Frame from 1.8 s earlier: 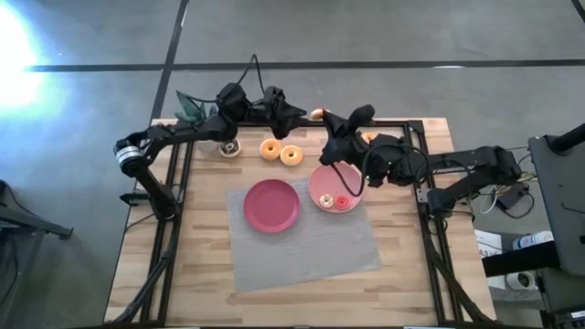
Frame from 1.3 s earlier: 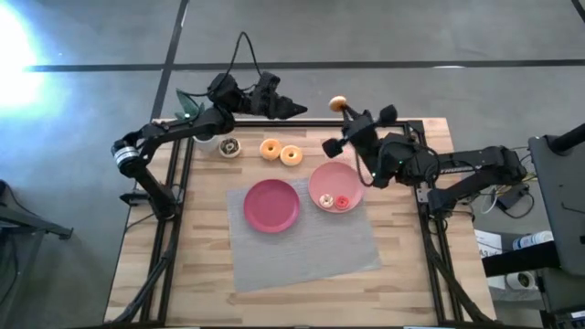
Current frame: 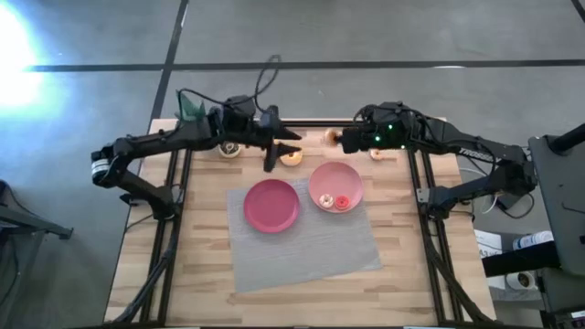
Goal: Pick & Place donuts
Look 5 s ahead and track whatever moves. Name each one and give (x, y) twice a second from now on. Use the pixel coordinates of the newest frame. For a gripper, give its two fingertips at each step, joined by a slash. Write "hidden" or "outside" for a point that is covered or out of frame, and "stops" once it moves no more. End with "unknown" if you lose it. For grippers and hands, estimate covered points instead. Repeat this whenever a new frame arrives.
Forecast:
small red-iced donut: (332, 137) (328, 128) (323, 122) (319, 128) (317, 126) (315, 125) (314, 126) (314, 127) (315, 128) (317, 146) (319, 163)
robot's left gripper: (300, 138)/(301, 147) (309, 134)/(308, 131) (313, 123)/(311, 116) (314, 122)/(312, 115) (315, 125)/(312, 117) (316, 126)/(313, 118) (316, 131)/(313, 124) (316, 130)/(313, 123) (316, 128)/(315, 127) (317, 129)/(317, 129) (315, 158)/(315, 158)
robot's right gripper: (335, 140)/(335, 140) (339, 114)/(339, 114) (329, 121)/(329, 121) (323, 126)/(323, 126) (323, 123)/(323, 123) (319, 125)/(319, 124) (319, 125)/(319, 124) (319, 125)/(319, 125) (321, 125)/(321, 125) (336, 128)/(342, 123) (370, 119)/(380, 117)

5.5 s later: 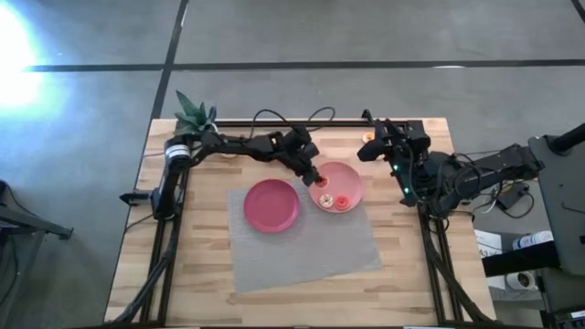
small blue-iced donut: hidden (378, 154) hidden hidden (378, 154) (378, 154) (378, 154) (370, 148) (350, 135) (334, 124) (334, 123)
robot's left gripper: (321, 179)/(322, 181) (318, 180)/(321, 183) (311, 150)/(314, 156) (283, 133)/(286, 139) (268, 143)/(272, 148) (268, 140)/(271, 145) (267, 139)/(271, 144) (267, 139)/(271, 144) (282, 145)/(285, 148) (308, 145)/(307, 142) (324, 128)/(321, 122)
robot's right gripper: (377, 121)/(385, 121) (372, 121)/(380, 120) (372, 110)/(379, 110) (335, 143)/(340, 144) (367, 152)/(373, 152) (368, 154)/(373, 153) (371, 157)/(376, 156) (364, 152)/(365, 151) (344, 122)/(344, 122) (332, 122)/(332, 122) (331, 123)/(331, 123)

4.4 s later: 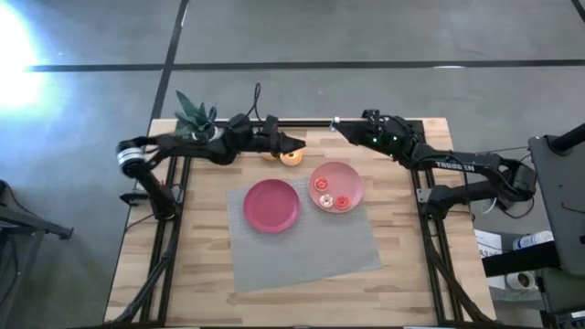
small blue-iced donut: (335, 124) (334, 123) (333, 122) (333, 122) (332, 122) (332, 127) (333, 138) (326, 165) (326, 171) stops
robot's left gripper: (305, 145)/(305, 143) (321, 132)/(319, 127) (328, 128)/(325, 122) (331, 127)/(328, 122) (332, 127)/(329, 121) (331, 125)/(331, 124) (331, 134)/(331, 134) (324, 174)/(324, 174) (323, 171)/(324, 172) (326, 170)/(328, 172) (322, 163)/(325, 166)
robot's right gripper: (333, 123)/(333, 123) (331, 122)/(331, 122) (332, 121)/(332, 121) (332, 121)/(332, 121) (331, 122)/(331, 122) (331, 123)/(331, 123) (341, 134)/(343, 134) (348, 130)/(355, 129) stops

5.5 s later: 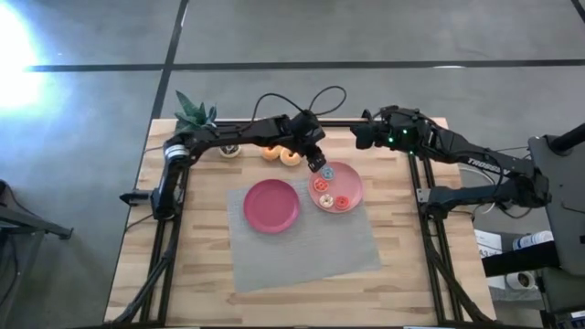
small yellow donut: hidden hidden hidden (369, 138) hidden hidden hidden hidden (316, 129) stops
robot's left gripper: (321, 153)/(323, 156) (308, 135)/(311, 139) (285, 136)/(288, 138) (277, 137)/(279, 139) (276, 134)/(278, 136) (275, 133)/(278, 135) (276, 133)/(278, 136) (294, 125)/(296, 128) (305, 134)/(303, 132) (312, 131)/(309, 129) (312, 130)/(308, 128)
robot's right gripper: (351, 129)/(359, 128) (356, 143)/(366, 143) (359, 143)/(365, 142) (365, 139)/(371, 136) (360, 141)/(366, 138) (360, 145)/(365, 143) (344, 123)/(344, 123) (330, 106)/(330, 106) (320, 127)/(320, 127) stops

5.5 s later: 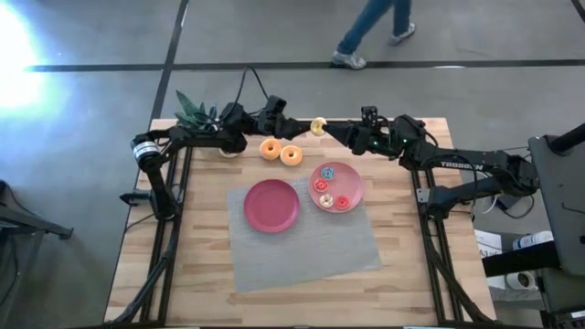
small yellow donut: (318, 126) (318, 127) (318, 128) (318, 129) (319, 133) (321, 149) (340, 172) (346, 175) (341, 171) (342, 167) (338, 173)
robot's left gripper: (309, 128)/(305, 126) (315, 126)/(312, 125) (317, 125)/(313, 124) (318, 130)/(314, 129) (318, 133)/(317, 133) (322, 149)/(322, 149) (338, 174)/(338, 174) (345, 175)/(346, 176) (338, 169)/(340, 171) (339, 163)/(341, 166) (336, 170)/(338, 174)
robot's right gripper: (323, 126)/(323, 126) (322, 127)/(322, 127) (322, 128)/(322, 128) (322, 127)/(322, 127) (322, 128)/(322, 128) (340, 132)/(343, 132) (349, 133)/(353, 132) (354, 132)/(357, 131) (359, 129)/(363, 128) stops

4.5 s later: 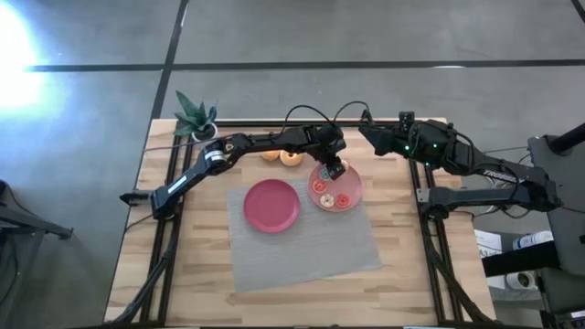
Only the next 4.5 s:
robot's left gripper: (339, 163)/(341, 166) (336, 170)/(338, 174) (337, 162)/(340, 168) (313, 152)/(316, 159) (275, 151)/(280, 158) (250, 159)/(255, 164) (241, 162)/(246, 166) stops
robot's right gripper: (359, 129)/(363, 128) (359, 129)/(363, 128) (359, 130)/(363, 129) (357, 133)/(362, 132) (331, 153)/(337, 151) (303, 163)/(309, 158) (289, 160)/(293, 156) (288, 155)/(292, 151) (289, 155)/(293, 150) (292, 160)/(296, 155)

